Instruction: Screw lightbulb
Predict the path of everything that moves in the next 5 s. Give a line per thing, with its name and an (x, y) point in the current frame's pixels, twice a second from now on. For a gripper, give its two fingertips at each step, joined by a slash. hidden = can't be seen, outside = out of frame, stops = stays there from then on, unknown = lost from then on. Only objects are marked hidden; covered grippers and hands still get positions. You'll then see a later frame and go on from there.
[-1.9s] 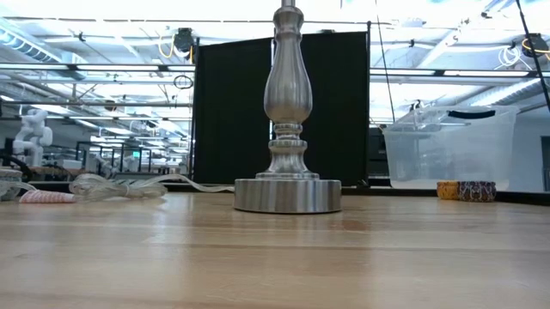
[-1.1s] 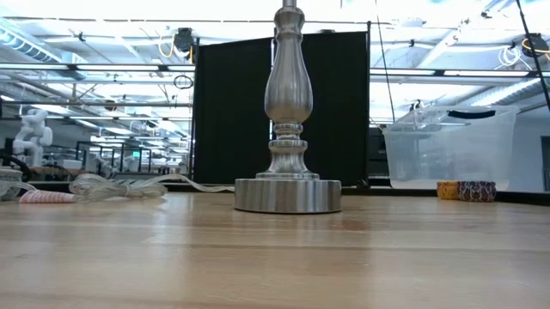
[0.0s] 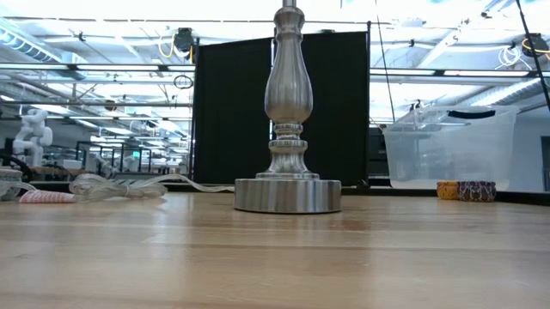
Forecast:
bundled power cord with red and white tag: (113, 188) (113, 188) (128, 188) (146, 189) (160, 189) (160, 189) (160, 189) (169, 189) (193, 190) (327, 191) (379, 191)

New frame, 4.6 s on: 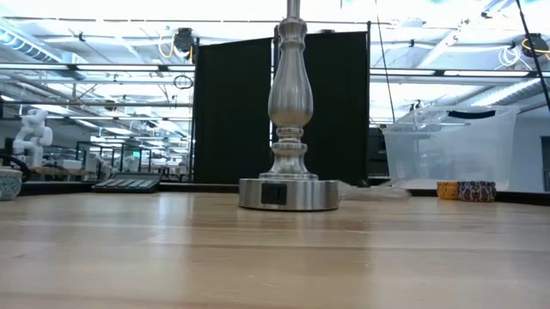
bundled power cord with red and white tag: (357, 191) (385, 191) stops
robot's left gripper: outside outside outside outside (256, 5)/outside (272, 4)/outside (307, 5)/outside (311, 6)/outside (310, 9)/(309, 3) (310, 16)/(309, 11) (310, 19)/(309, 13)

